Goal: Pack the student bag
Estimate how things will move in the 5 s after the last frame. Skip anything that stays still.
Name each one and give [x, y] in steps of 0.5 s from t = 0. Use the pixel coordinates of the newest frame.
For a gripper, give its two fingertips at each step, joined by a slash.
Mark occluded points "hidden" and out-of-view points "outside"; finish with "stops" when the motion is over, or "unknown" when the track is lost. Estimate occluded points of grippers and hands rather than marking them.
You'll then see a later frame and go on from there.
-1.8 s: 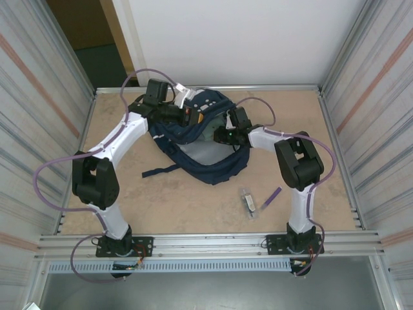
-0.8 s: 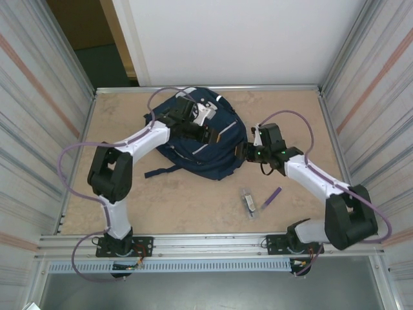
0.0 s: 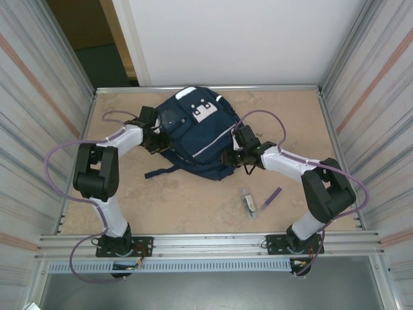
navy blue backpack: [199, 133] [199, 121] [199, 121] [203, 122] [206, 126] [209, 127] [209, 127] [208, 127] [209, 127] stops
robot's left gripper: [167, 146]/[169, 146] [178, 155]/[183, 152] [164, 137]/[172, 130] [172, 133]/[172, 133] [182, 141]/[182, 141] [187, 143]/[187, 143] [188, 144]/[188, 144] [185, 144]/[185, 144] [175, 137]/[175, 136] [182, 145]/[191, 139] [198, 149]/[203, 145]
robot's right gripper: [226, 157]/[233, 157] [240, 129]/[248, 129] [213, 143]/[223, 143] [216, 146]/[226, 146] [212, 146]/[224, 144] [205, 156]/[215, 158] [212, 152]/[216, 153] [220, 153]/[222, 153] [233, 154]/[234, 154] [229, 157]/[229, 157] [223, 161]/[223, 161]

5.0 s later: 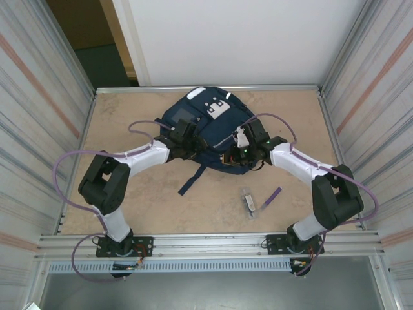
navy blue backpack: [211, 130] [210, 130] [212, 132] [212, 132] [212, 132] [212, 132] [212, 132] [212, 132] [213, 132] [215, 133] [216, 137]
robot's left gripper: [198, 149]/[204, 145] [188, 138]/[188, 138] [176, 140]/[184, 134] [197, 157]/[207, 152] [187, 158]/[196, 152] [183, 158]/[192, 151] [190, 148]/[199, 142] [190, 151]/[200, 145] [190, 153]/[199, 146] [209, 136]/[215, 146] [221, 147]/[222, 158]
robot's right gripper: [223, 161]/[223, 161] [241, 156]/[241, 156] [219, 165]/[219, 165] [216, 172]/[222, 171] [220, 169]/[221, 169] [219, 156]/[219, 156] [220, 158]/[228, 158] [217, 164]/[222, 164] [218, 164]/[218, 164] [230, 147]/[230, 147] [231, 150]/[231, 150]

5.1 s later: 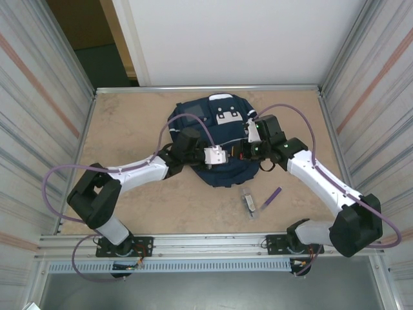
navy blue backpack: [217, 138] [214, 138] [203, 134] [203, 136] [203, 138] [203, 139] [203, 139] [203, 139] [204, 139] stops
robot's left gripper: [223, 153]/[223, 155] [206, 150]/[206, 151] [190, 141]/[191, 155] [203, 153]/[203, 153] [200, 160]/[200, 160] [209, 131]/[213, 146] [215, 143]/[227, 153] [218, 147]/[218, 147] [218, 140]/[218, 140] [223, 141]/[223, 141] [222, 141]/[222, 141]
robot's right gripper: [232, 151]/[232, 151] [255, 146]/[255, 146] [220, 148]/[220, 148] [214, 151]/[214, 151] [248, 134]/[248, 134] [251, 133]/[259, 134] [264, 134]/[275, 137] [248, 145]/[258, 146] [228, 157]/[234, 149] [222, 157]/[225, 146] [221, 153]/[221, 152]

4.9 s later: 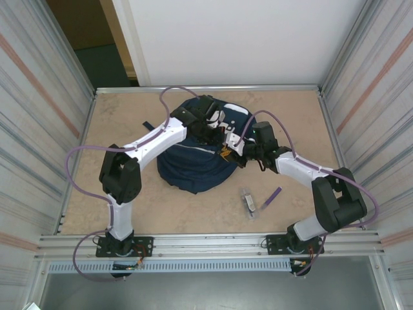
navy blue backpack: [206, 142] [207, 138] [208, 136] [208, 134] [209, 133] stops
robot's left gripper: [223, 142]/[223, 142] [223, 131]/[223, 131] [228, 127]/[228, 127] [229, 127]/[229, 127] [228, 127]/[228, 127] [232, 125]/[232, 125] [233, 126]/[233, 126] [231, 128]/[231, 128] [234, 127]/[236, 126] [219, 141]/[228, 141] [213, 155]/[225, 156]
robot's right gripper: [221, 153]/[222, 152] [217, 165]/[217, 165] [235, 151]/[241, 144] [229, 148]/[233, 140] [222, 159]/[222, 159] [228, 158]/[234, 152] [234, 149]/[239, 141] [229, 153]/[229, 152] [214, 163]/[219, 160] [248, 133]/[260, 139] [231, 136]/[238, 140]

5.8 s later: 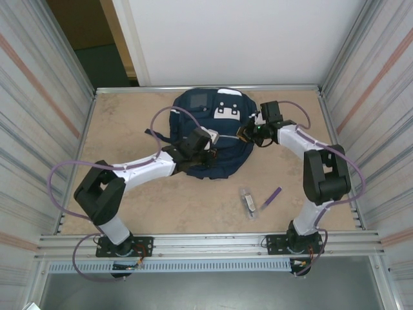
navy blue backpack: [213, 132] [220, 132] [226, 135] [228, 133] [236, 135] [236, 135] [234, 134] [232, 132] [228, 127] stops
robot's left gripper: [214, 154]/[214, 154] [244, 145]/[244, 145] [253, 149]/[253, 149] [226, 159]/[226, 159] [259, 156]/[259, 156] [236, 157]/[236, 157] [222, 141]/[231, 156] [265, 140]/[270, 162] [258, 138]/[262, 147] [257, 124]/[266, 137] [255, 130]/[264, 141]
robot's right gripper: [240, 134]/[240, 134] [260, 131]/[268, 141] [257, 140]/[259, 142] [260, 138]/[262, 142] [262, 139]/[266, 148] [263, 146]/[263, 147] [265, 134]/[270, 143] [289, 172]/[298, 185] [277, 188]/[287, 201] [273, 186]/[284, 197] [272, 191]/[278, 198]

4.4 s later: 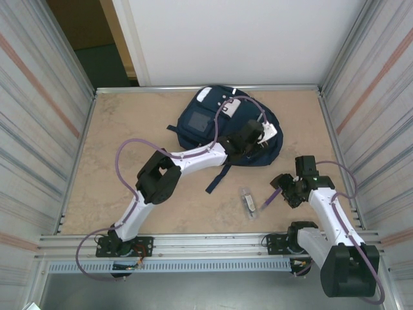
navy blue backpack: [228, 127] [228, 127] [228, 127] [228, 129] [230, 136] stops
clear plastic pen packet: [248, 203] [248, 203] [248, 203] [248, 203] [248, 203] [248, 203] [248, 203] [249, 203] [250, 200] [253, 188] [255, 181]
robot's left gripper: [256, 127]/[264, 139] [255, 129]/[264, 142] [257, 136]/[257, 136] [255, 133]/[255, 133] [250, 132]/[250, 132] [251, 128]/[251, 128] [254, 128]/[254, 128] [253, 127]/[253, 127] [249, 129]/[249, 129] stops
robot's right gripper: [274, 186]/[285, 198] [271, 190]/[278, 198] [277, 192]/[279, 194] [277, 193]/[279, 194] [282, 191]/[282, 191] [282, 188]/[282, 188] [275, 177]/[283, 187] [243, 202]/[263, 203] [242, 204]/[256, 202] [242, 194]/[252, 195] [259, 160]/[266, 167]

